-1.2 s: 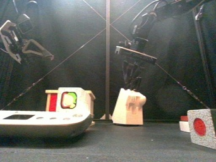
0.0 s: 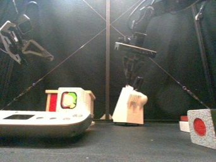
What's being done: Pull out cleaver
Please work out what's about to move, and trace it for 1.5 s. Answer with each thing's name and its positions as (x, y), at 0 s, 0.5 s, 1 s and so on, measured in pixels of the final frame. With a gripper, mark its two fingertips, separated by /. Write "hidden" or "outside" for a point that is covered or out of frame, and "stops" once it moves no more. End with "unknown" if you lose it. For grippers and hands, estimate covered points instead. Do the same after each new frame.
cleaver with black handle: (128, 89) (128, 84) (129, 79) (129, 73)
right gripper: (127, 79)/(130, 79) (126, 74)/(129, 74) (127, 69)/(130, 69) (126, 62)/(129, 63)

